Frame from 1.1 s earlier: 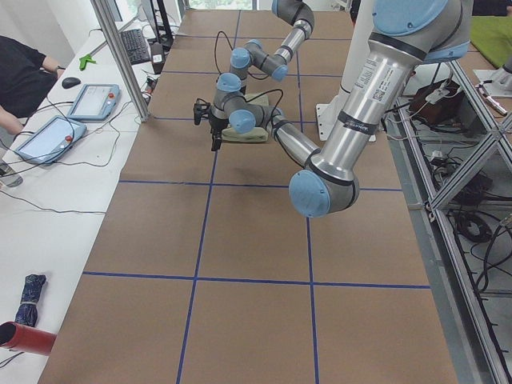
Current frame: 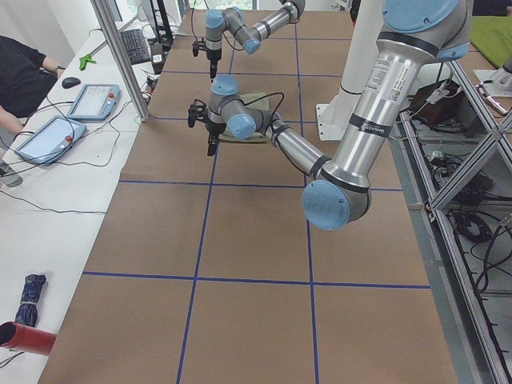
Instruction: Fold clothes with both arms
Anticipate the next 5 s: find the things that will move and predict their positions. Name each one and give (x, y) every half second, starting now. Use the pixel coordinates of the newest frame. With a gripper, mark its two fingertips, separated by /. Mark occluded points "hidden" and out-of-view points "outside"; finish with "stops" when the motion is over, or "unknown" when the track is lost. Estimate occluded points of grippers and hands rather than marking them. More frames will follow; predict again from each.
robot's left gripper: (210, 154)/(212, 137) (206, 193)/(216, 175) (204, 247)/(218, 226) (204, 261)/(217, 238) (222, 283)/(232, 257) (231, 294)/(240, 267) (234, 292)/(243, 264) (233, 290)/(241, 263) (233, 289)/(237, 261) (237, 284)/(237, 256) (237, 283)/(237, 254)
robot's right gripper: (213, 86)/(214, 75) (230, 50)/(229, 40) (243, 21)/(240, 13) (247, 14)/(245, 8) (250, 11)/(249, 5) (255, 9)/(254, 3) (255, 6)/outside stops

